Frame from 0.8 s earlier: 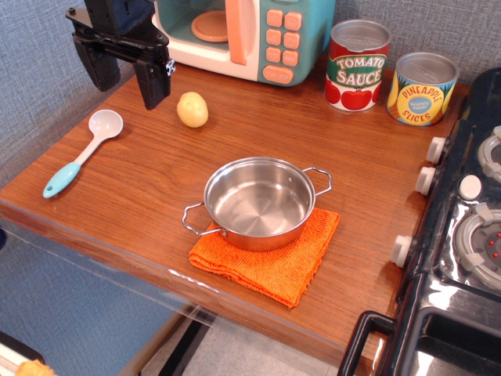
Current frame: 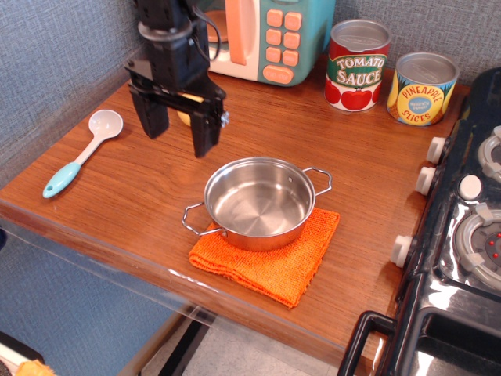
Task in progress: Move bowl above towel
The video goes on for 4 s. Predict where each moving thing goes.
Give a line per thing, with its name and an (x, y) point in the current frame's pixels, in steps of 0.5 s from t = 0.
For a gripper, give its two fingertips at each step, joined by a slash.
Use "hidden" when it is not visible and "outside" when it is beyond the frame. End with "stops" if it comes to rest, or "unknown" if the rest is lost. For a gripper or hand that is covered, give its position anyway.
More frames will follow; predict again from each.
steel pot with two handles: (259, 204) (262, 205) (265, 206) (273, 189) (302, 134) (306, 133) (326, 138) (321, 136) (320, 136)
black robot gripper: (156, 136)/(204, 154) (180, 158)/(213, 173) (203, 181)/(222, 192) (219, 172)/(232, 179) (246, 125)/(258, 132) (256, 128)/(265, 132) (277, 136)/(286, 140) (266, 131)/(285, 134) (225, 81)/(263, 93)

